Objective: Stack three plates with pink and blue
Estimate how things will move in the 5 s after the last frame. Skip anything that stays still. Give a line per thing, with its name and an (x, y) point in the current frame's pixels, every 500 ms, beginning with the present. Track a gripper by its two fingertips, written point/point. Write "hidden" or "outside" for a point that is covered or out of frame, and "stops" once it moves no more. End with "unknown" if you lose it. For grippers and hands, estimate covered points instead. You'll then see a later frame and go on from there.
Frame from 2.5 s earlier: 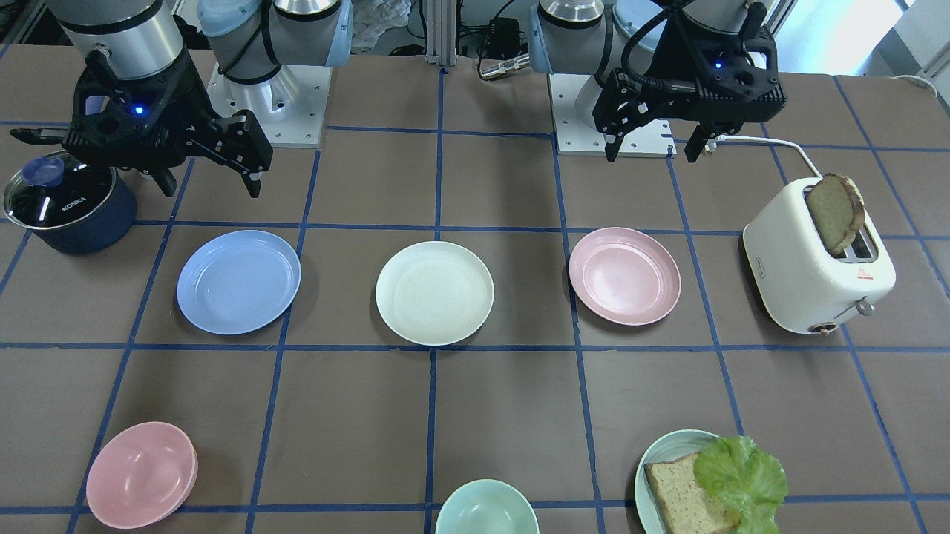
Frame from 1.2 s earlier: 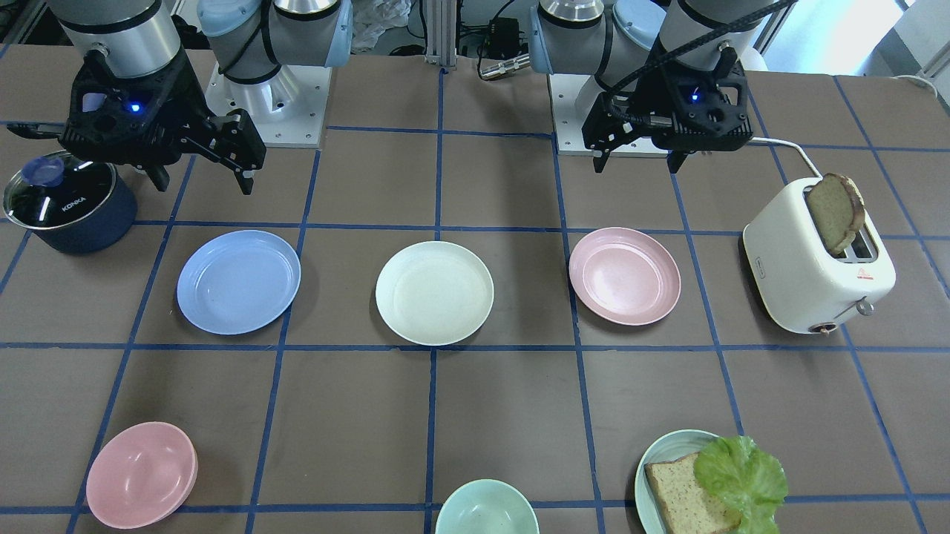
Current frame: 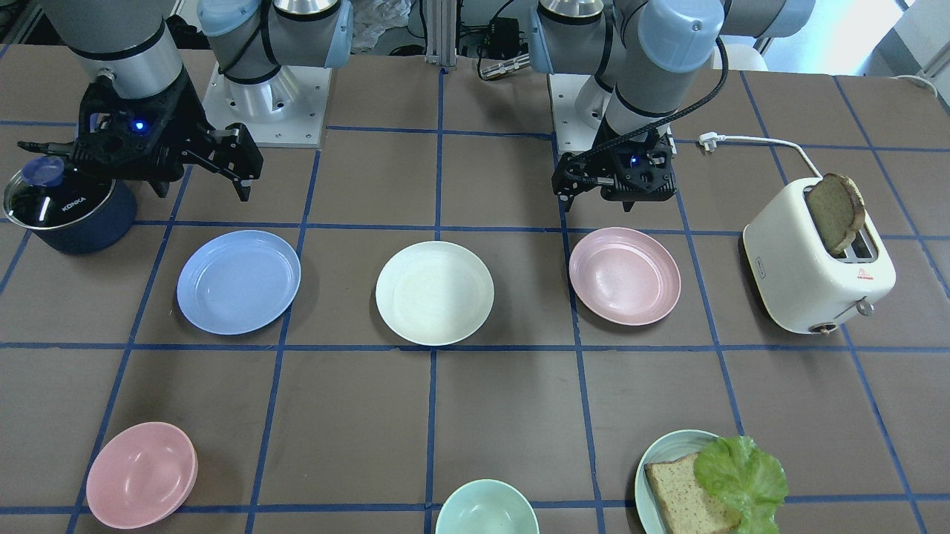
blue plate: (239, 282) (239, 282) (239, 282) (239, 282) (239, 282) (239, 282) (239, 282) (239, 282) (236, 281) (228, 279) (220, 276)
robot's left gripper: (617, 213)/(564, 214) (605, 220)/(560, 221) (592, 234)/(556, 234) (587, 244)/(551, 243) (585, 255)/(551, 253) (583, 258)/(552, 257) (580, 262)/(553, 261) (577, 264)/(556, 263) (578, 265)/(575, 265) (579, 268)/(576, 268) (580, 273)/(577, 273)
robot's right gripper: (240, 205)/(168, 202) (214, 242)/(152, 237) (182, 252)/(126, 246) (189, 269)/(137, 264) (200, 278)/(150, 275) (205, 279)/(159, 276) (209, 280)/(167, 277) (195, 280)/(186, 280) (192, 274)/(188, 273) (176, 266)/(172, 266) (162, 264)/(159, 264)

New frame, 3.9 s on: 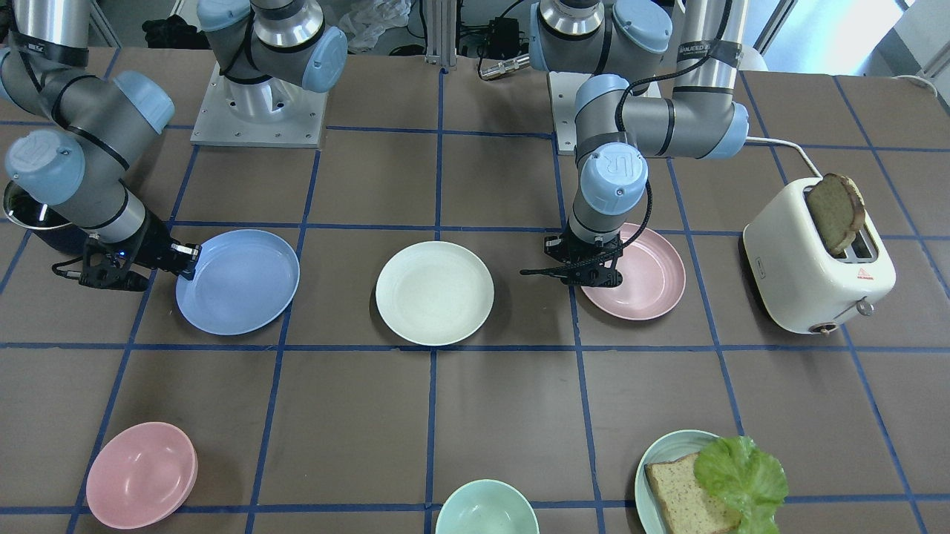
blue plate: (237, 282) (230, 279) (222, 277) (214, 275) (204, 270) (197, 267) stops
pink plate: (631, 271) (631, 276) (631, 280) (631, 285) (599, 289) (562, 294) (515, 302) (479, 300) (450, 297) (440, 293) (435, 290)
robot's left gripper: (578, 265)/(572, 265) (578, 267)/(575, 267) (581, 272)/(578, 272) (570, 274)/(567, 274) (543, 280)/(540, 280) (498, 290)/(495, 290) (449, 304)/(446, 304) (405, 313)/(403, 313) (394, 298)/(392, 299) (381, 295)/(378, 296) (381, 296)/(379, 297)
robot's right gripper: (193, 277)/(189, 276) (182, 267)/(179, 267) (164, 264)/(161, 264) (154, 262)/(151, 262) (145, 259)/(143, 258) (136, 255)/(133, 255) stops

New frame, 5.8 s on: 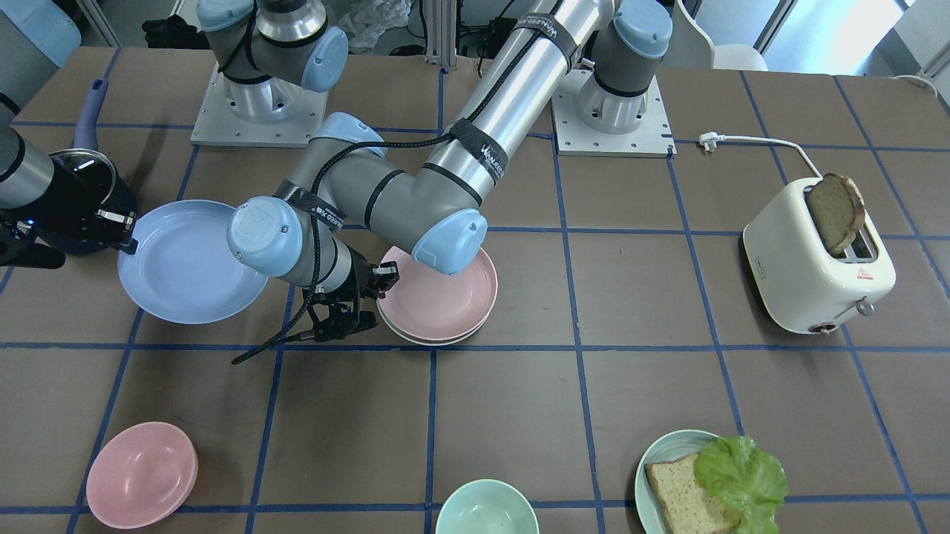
blue plate: (194, 261) (194, 261) (194, 261) (206, 260) (227, 258) (300, 257) (346, 267) (391, 277) (411, 283) (424, 287) (433, 291)
robot's left gripper: (383, 294)/(381, 295) (383, 296)/(381, 297) (400, 286)/(367, 297) (414, 272)/(359, 290) (465, 265)/(398, 279) (542, 248)/(470, 255) (615, 218)/(545, 225) (644, 197)/(578, 206) (678, 207)/(610, 216) stops
robot's right gripper: (135, 250)/(132, 250) (135, 250)/(132, 250) (135, 250)/(132, 250) (141, 248)/(138, 248) (173, 246)/(170, 246) (240, 244)/(237, 244) (311, 245)/(309, 244) (345, 254)/(342, 254) (358, 261)/(356, 261) (369, 265)/(356, 262) (371, 275)/(333, 269)

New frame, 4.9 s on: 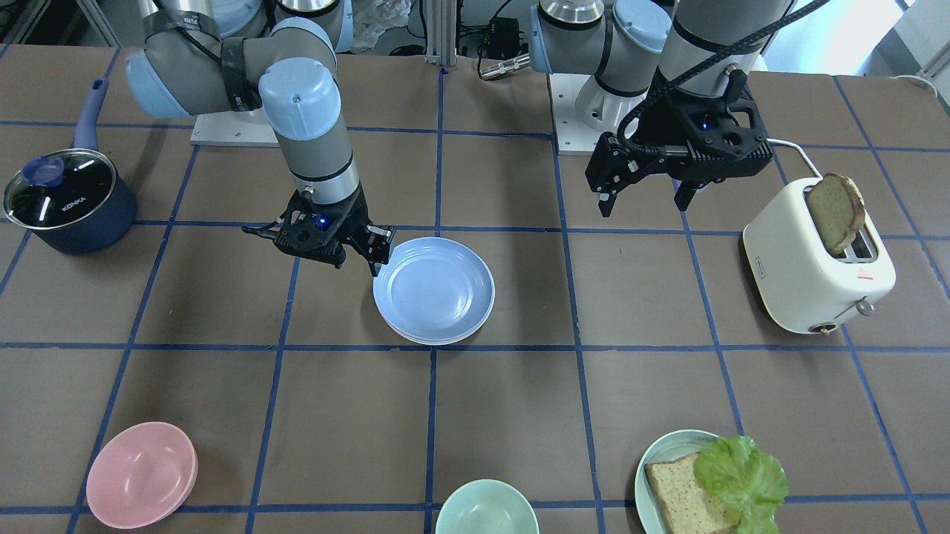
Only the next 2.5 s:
robot's right gripper: (376, 272)/(342, 265) (329, 282)/(281, 277) (265, 266)/(202, 262) (273, 218)/(195, 218) (270, 208)/(191, 209) (258, 205)/(176, 205)

